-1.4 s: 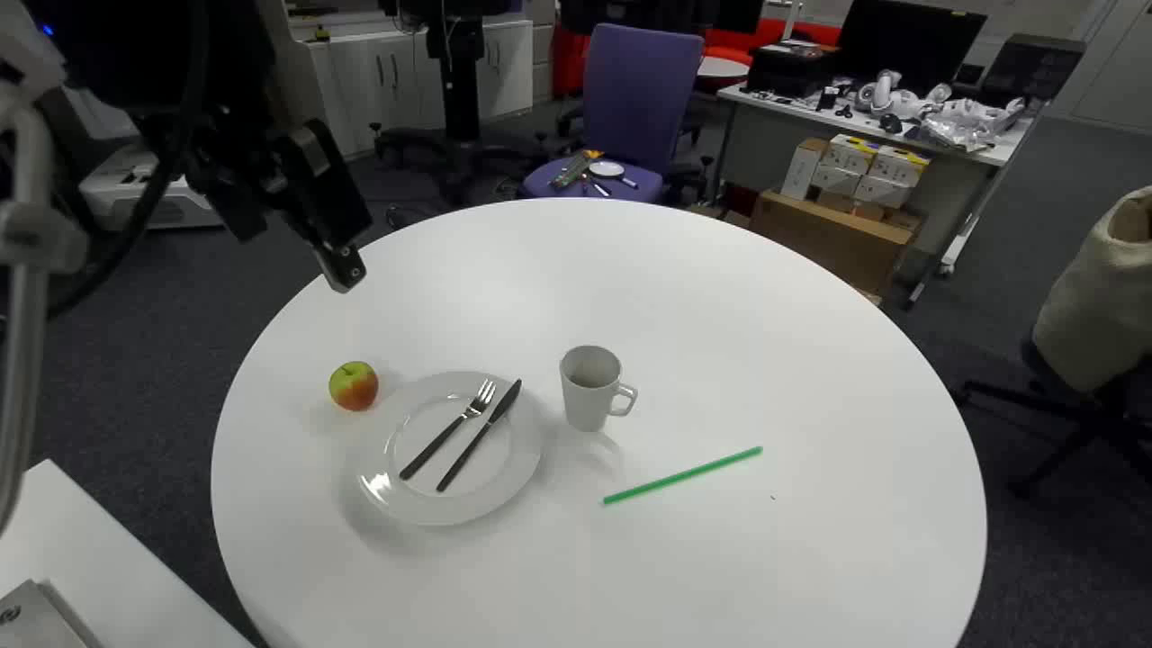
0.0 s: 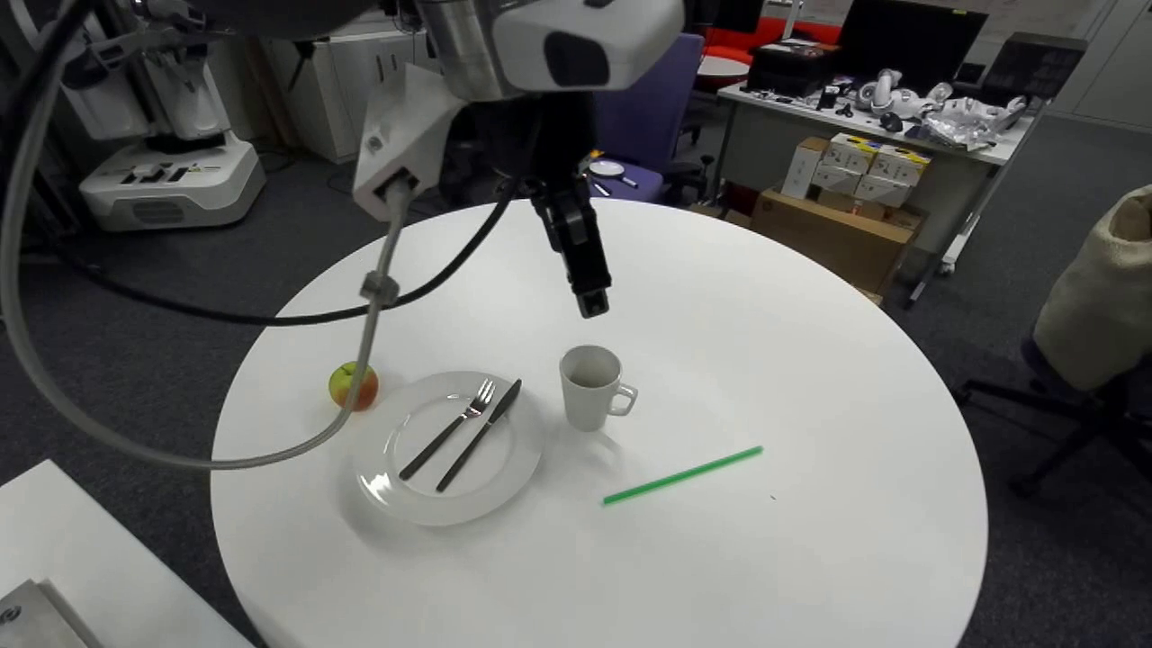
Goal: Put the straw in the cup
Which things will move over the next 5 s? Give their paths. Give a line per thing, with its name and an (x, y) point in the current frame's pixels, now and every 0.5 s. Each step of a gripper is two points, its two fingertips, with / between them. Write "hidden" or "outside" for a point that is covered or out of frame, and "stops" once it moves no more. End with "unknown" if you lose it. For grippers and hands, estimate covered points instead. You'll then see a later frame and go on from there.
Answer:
gripper: (600, 312)/(572, 248) (637, 342)/(610, 275) (635, 341)/(610, 275) (686, 314)/(674, 257) (726, 367)/(710, 318) (753, 428)/(732, 377) (768, 440)/(744, 388) (765, 445)/(740, 394) (732, 491)/(705, 444) (718, 499)/(697, 449) (715, 506)/(698, 458)

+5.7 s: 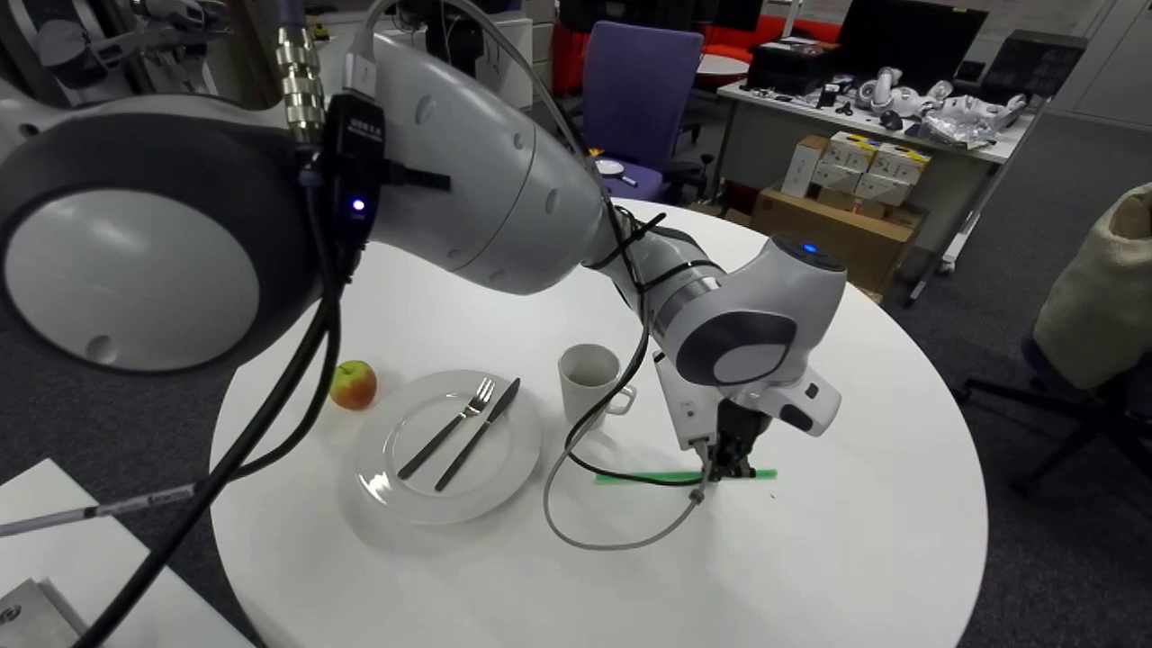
green straw: (686, 477) (713, 455) (746, 408) (748, 374) (742, 347) (722, 336) (702, 335) (682, 335) (680, 336) (676, 337) (658, 340)
gripper: (711, 482)/(709, 476) (734, 459)/(734, 459) (769, 409)/(768, 408) (763, 373)/(763, 372) (757, 346)/(757, 346) (740, 334)/(740, 333) (718, 333)/(718, 332) (696, 332)/(696, 331) (698, 329)/(698, 328) (692, 327)/(692, 327) (670, 326)/(670, 325)

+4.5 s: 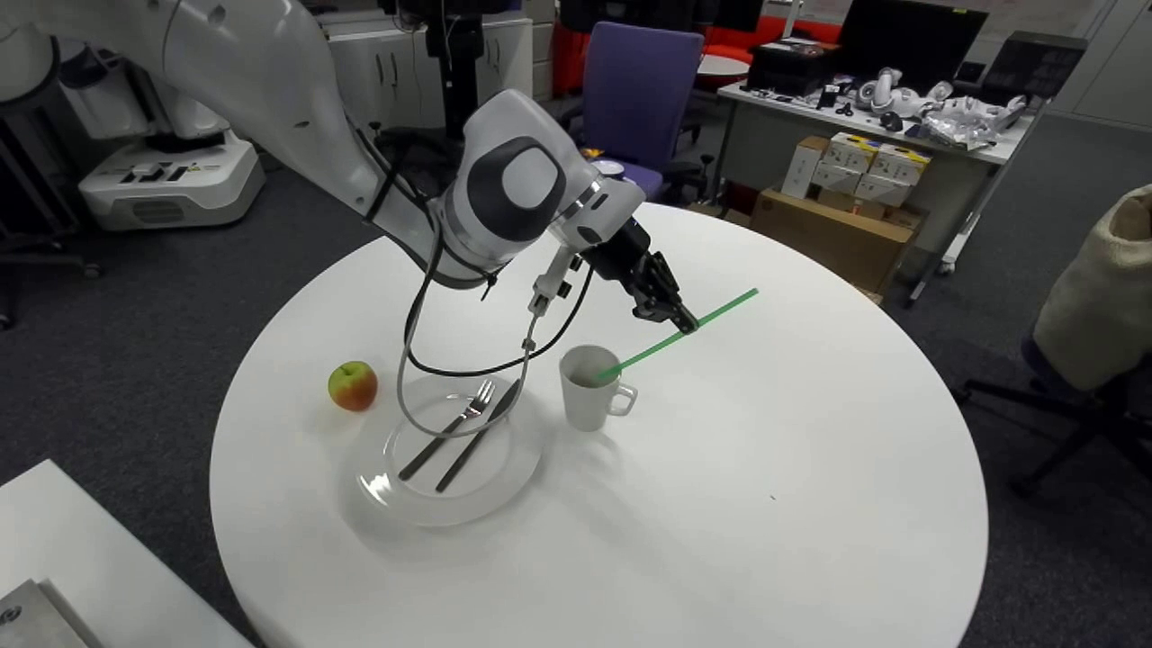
green straw: (677, 337) (659, 340) (641, 344) (628, 357) (623, 367) stops
gripper: (692, 328)/(692, 327) (671, 326)/(671, 325) (653, 336)/(653, 333) (673, 327)/(673, 303) (704, 280)/(704, 240) (706, 283)/(691, 244) (686, 338)/(658, 296) (638, 375)/(601, 332) (610, 418)/(575, 388) (575, 406)/(534, 406) (596, 384)/(542, 386)

